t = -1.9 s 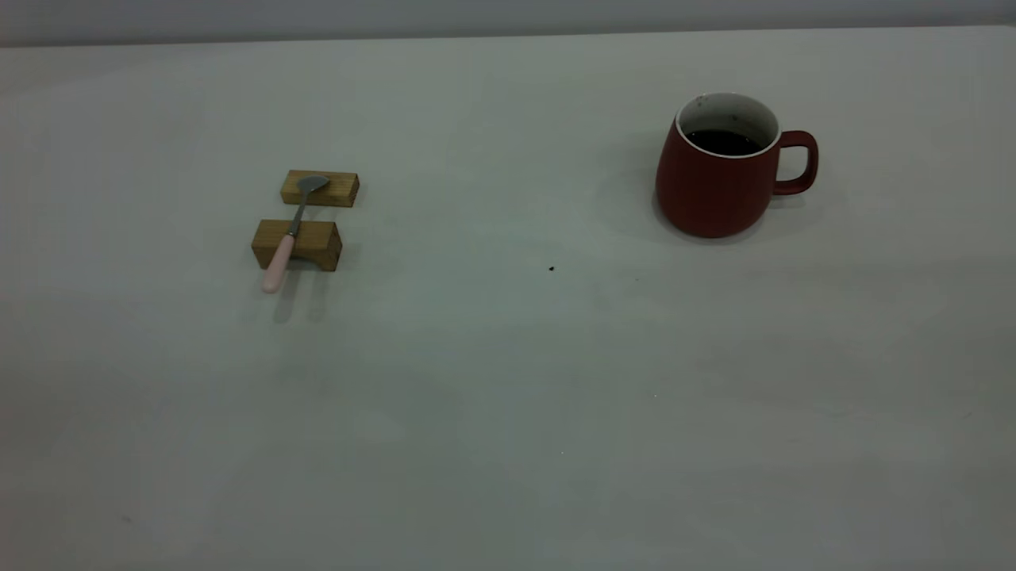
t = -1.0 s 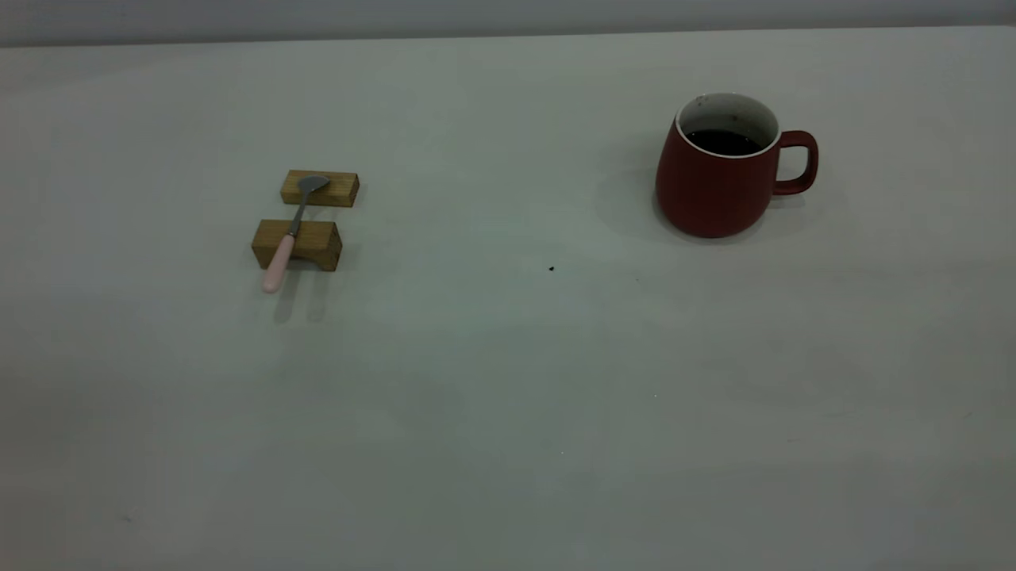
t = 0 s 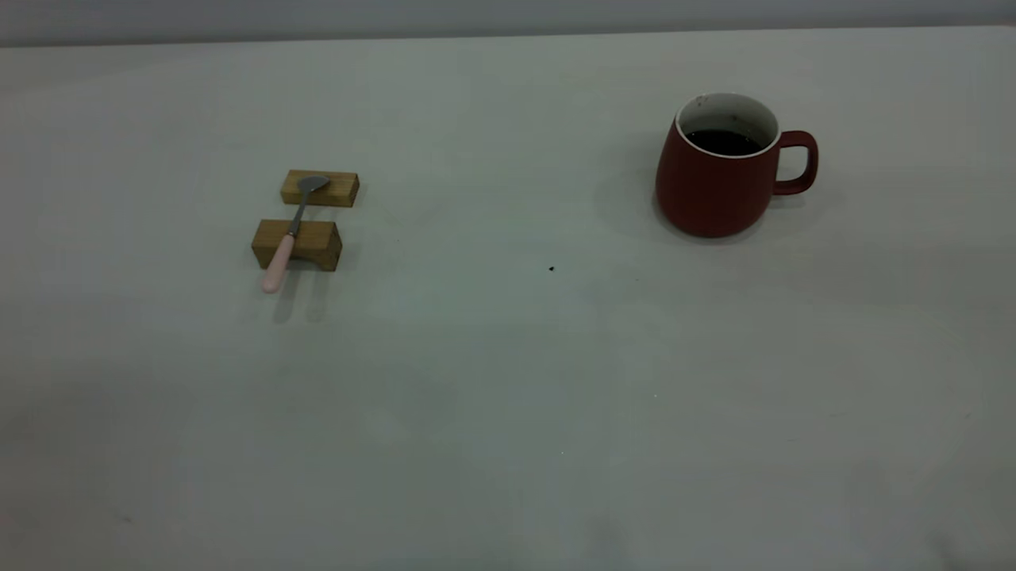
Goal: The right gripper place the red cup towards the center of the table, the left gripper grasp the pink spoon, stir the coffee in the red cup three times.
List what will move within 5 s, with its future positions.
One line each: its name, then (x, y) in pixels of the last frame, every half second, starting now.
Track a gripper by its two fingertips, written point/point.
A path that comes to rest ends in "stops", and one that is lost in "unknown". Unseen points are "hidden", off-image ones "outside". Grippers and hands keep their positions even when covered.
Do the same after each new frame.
red cup: (727, 165) (727, 165) (727, 165) (727, 165) (701, 160) (615, 163) (532, 174) (524, 174) stops
right gripper: outside outside (830, 99)/(843, 43) (809, 147)/(819, 98) (751, 180)/(765, 135) (650, 193)/(662, 144) (589, 172)/(590, 131) (675, 104)/(633, 81) (719, 68)/(656, 56) outside outside

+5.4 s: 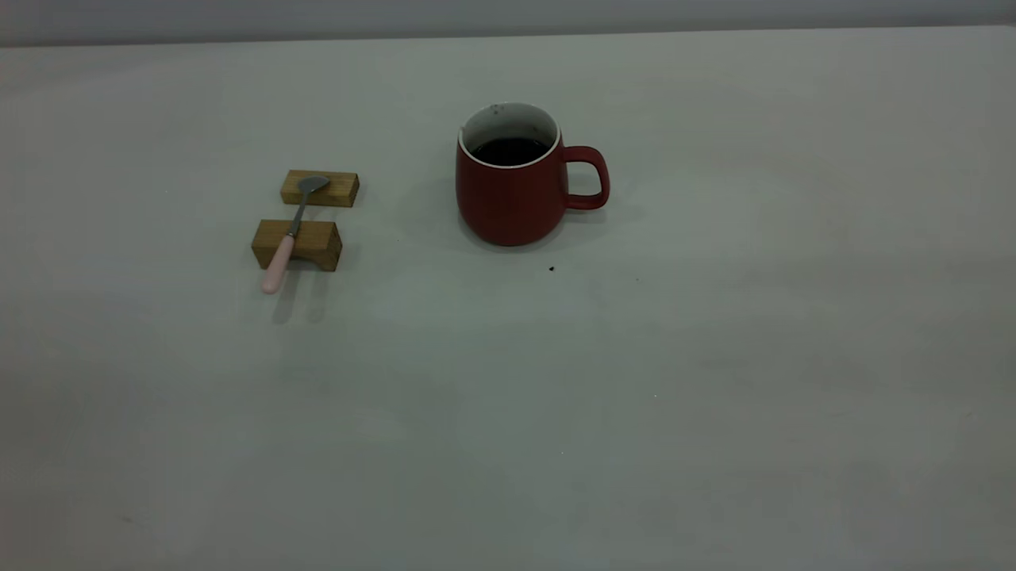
pink-handled spoon: (294, 233) (294, 233) (294, 233) (294, 233) (294, 233) (293, 232) (292, 230) (290, 228) (315, 202) (397, 125) (479, 47)
left gripper: outside outside outside outside (66, 182)/(120, 175) (204, 224)/(268, 219) (224, 244)/(274, 241) (244, 263)/(281, 264) (257, 276)/(286, 279) outside outside

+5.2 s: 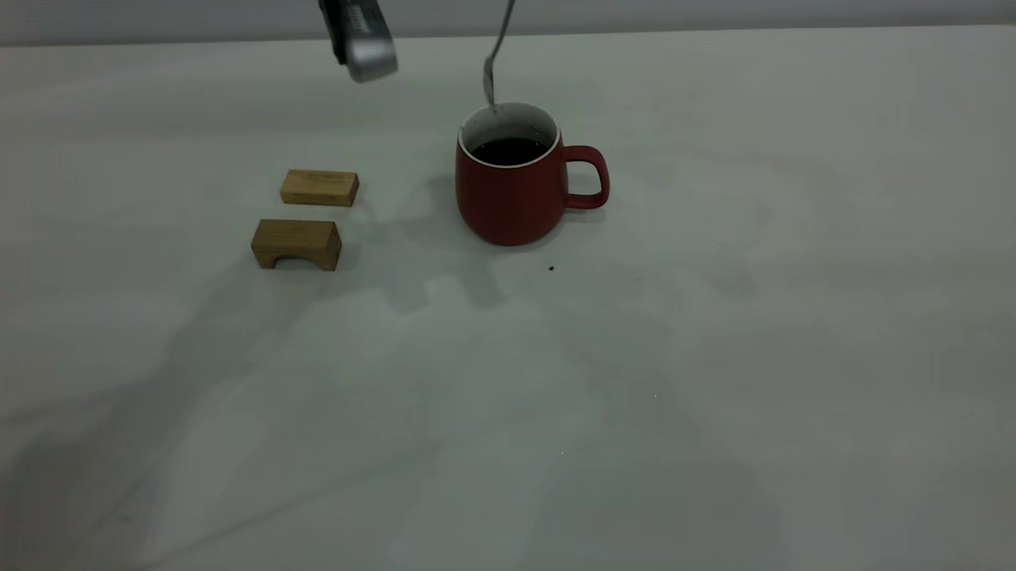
pink-handled spoon: (505, 22) (526, 21) (549, 84) (544, 95) (544, 101) (548, 103) (552, 105) (537, 115) (530, 126) (536, 138) (537, 143)
left gripper: outside outside (605, 36)/(602, 22) (595, 53)/(595, 38) (594, 62)/(596, 46) (599, 66)/(602, 49) (605, 70)/(608, 52) (584, 82)/(587, 64) (569, 97)/(572, 76) (564, 119)/(566, 89) (525, 90)/(523, 60)

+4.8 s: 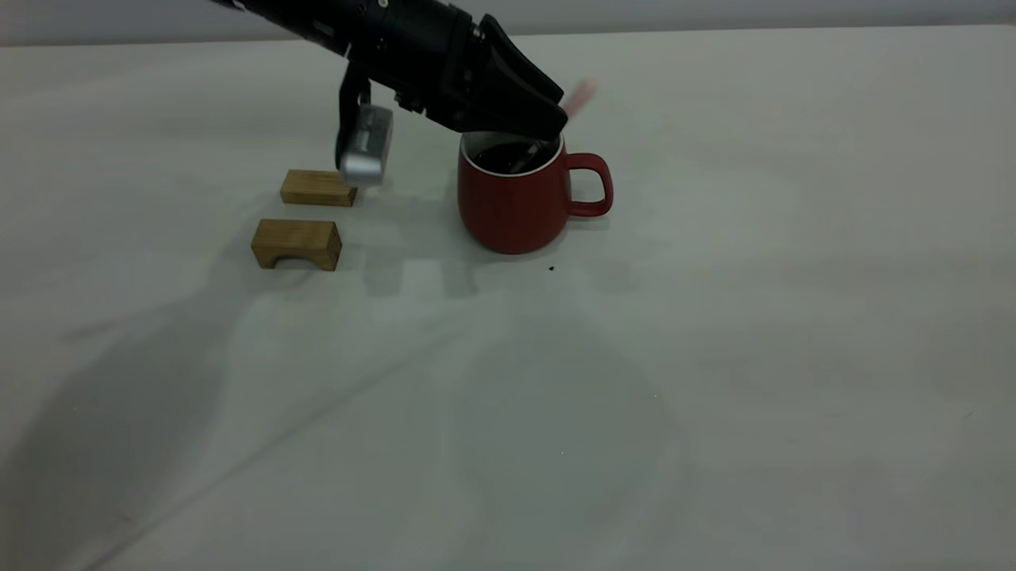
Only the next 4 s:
left gripper: (560, 132)/(562, 97) (472, 26)/(466, 4) outside outside outside outside outside outside outside

